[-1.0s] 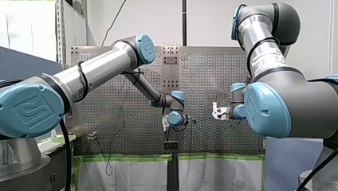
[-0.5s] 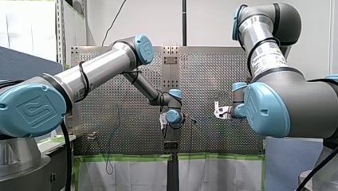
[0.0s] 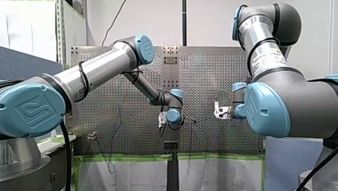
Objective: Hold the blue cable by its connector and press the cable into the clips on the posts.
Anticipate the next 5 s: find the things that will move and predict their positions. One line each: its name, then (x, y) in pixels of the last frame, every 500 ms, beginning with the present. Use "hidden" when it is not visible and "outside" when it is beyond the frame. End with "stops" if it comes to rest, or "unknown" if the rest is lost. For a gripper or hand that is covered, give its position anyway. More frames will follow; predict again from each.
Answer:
robot's left gripper: (182, 120) (184, 124) (186, 122) (191, 122) (193, 122) (193, 122) (193, 119) (187, 107) (179, 96) (174, 89) (168, 83)

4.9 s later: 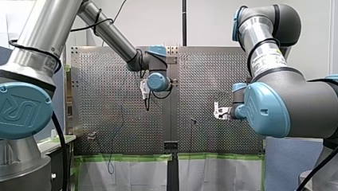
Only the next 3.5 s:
robot's left gripper: (169, 84) (162, 80) (154, 87) (150, 86) stops
robot's right gripper: (224, 115) (225, 108) (224, 95) stops

